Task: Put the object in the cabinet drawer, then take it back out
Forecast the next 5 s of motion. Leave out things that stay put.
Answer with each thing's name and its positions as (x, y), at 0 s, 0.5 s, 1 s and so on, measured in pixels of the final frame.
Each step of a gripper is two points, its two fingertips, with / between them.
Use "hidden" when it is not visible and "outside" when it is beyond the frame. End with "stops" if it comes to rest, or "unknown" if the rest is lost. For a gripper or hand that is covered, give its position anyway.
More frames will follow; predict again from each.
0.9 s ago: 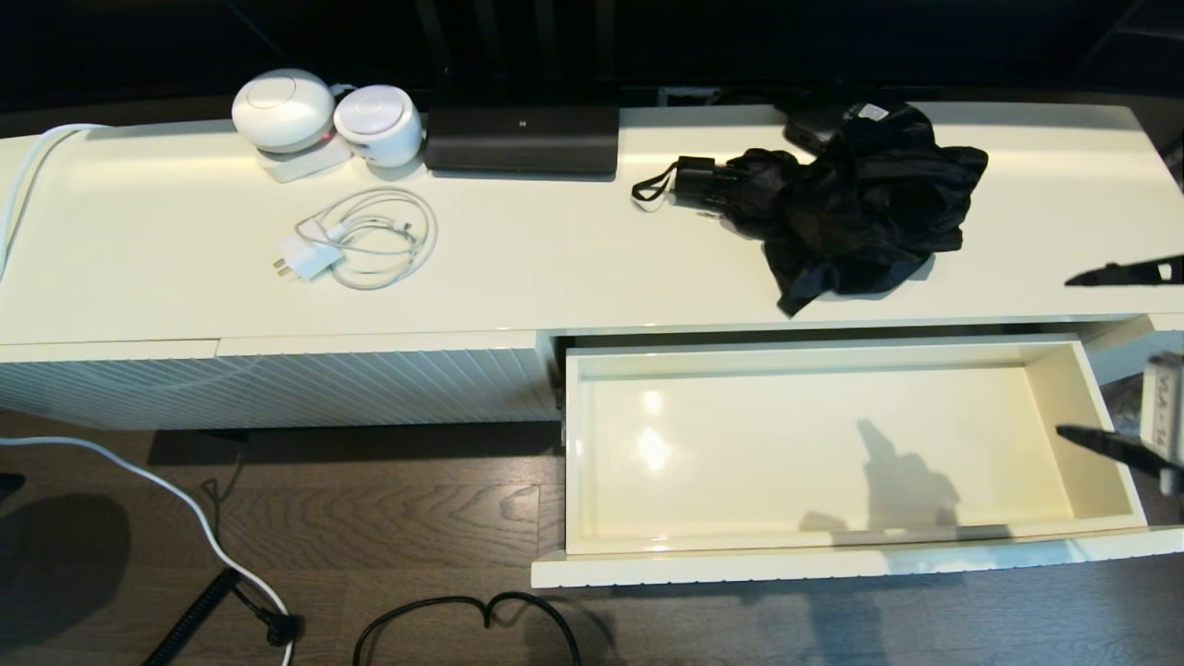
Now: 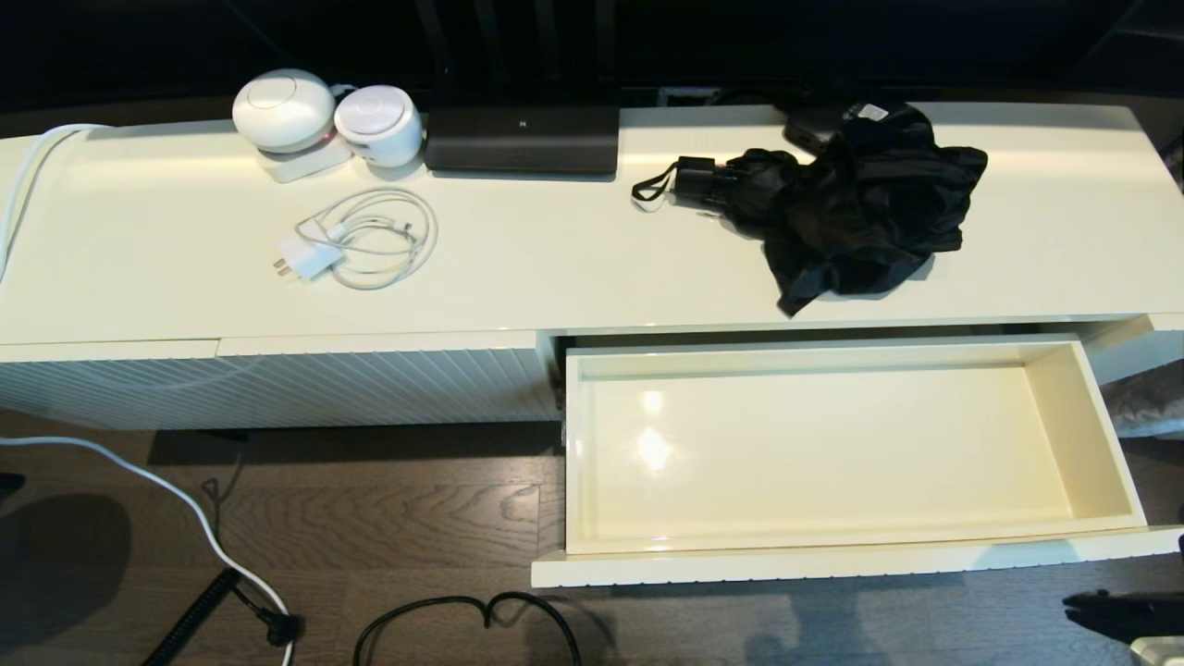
cream cabinet drawer with black handle: (838, 468) (838, 468) (838, 465) (835, 449) (829, 411) (823, 380) (820, 359) (817, 344) (815, 334) (814, 323) (812, 309)
robot's right gripper: (1071, 623)/(1065, 599) outside (964, 640)/(963, 636) (922, 563)/(922, 560) (905, 520)/(905, 517) (886, 482)/(886, 479) (874, 455)/(874, 453) (868, 429)/(868, 427) (866, 420)/(866, 417) (857, 411)/(858, 409) (852, 393)/(852, 391)

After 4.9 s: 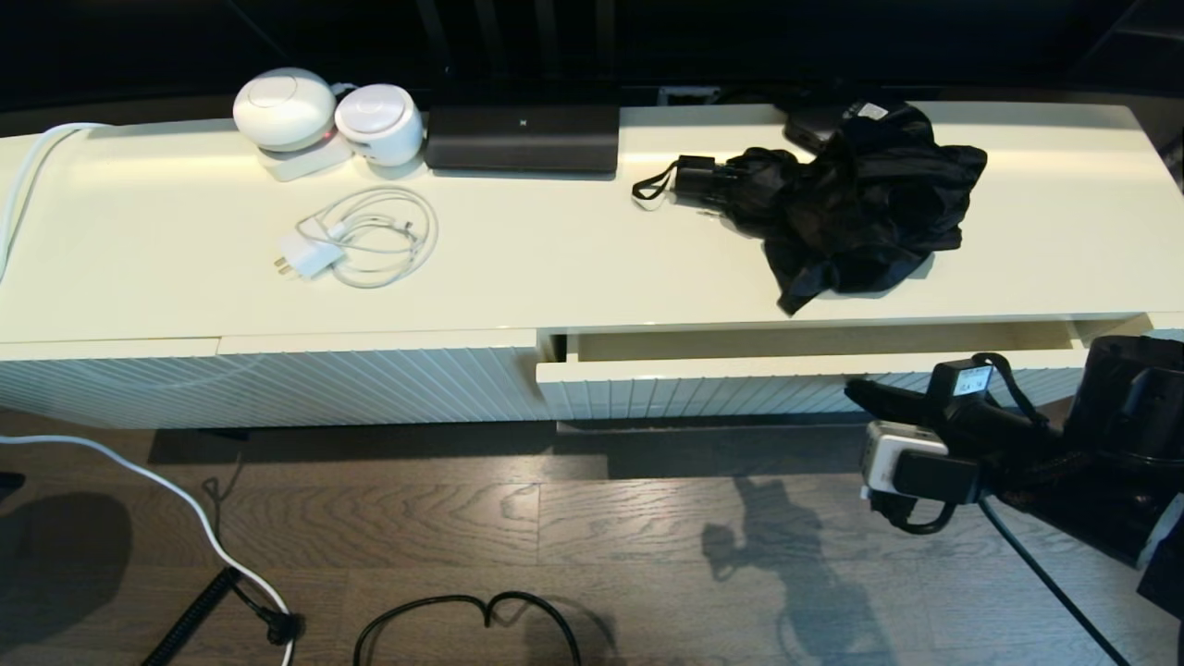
cream cabinet drawer with black handle: (812, 311) (811, 300) (808, 287) stops
robot's right gripper: (852, 394)/(852, 392) (851, 382)/(852, 380) (844, 371)/(845, 369) (842, 358)/(842, 356) (879, 375)/(880, 373) (995, 427)/(996, 424) outside outside outside outside outside

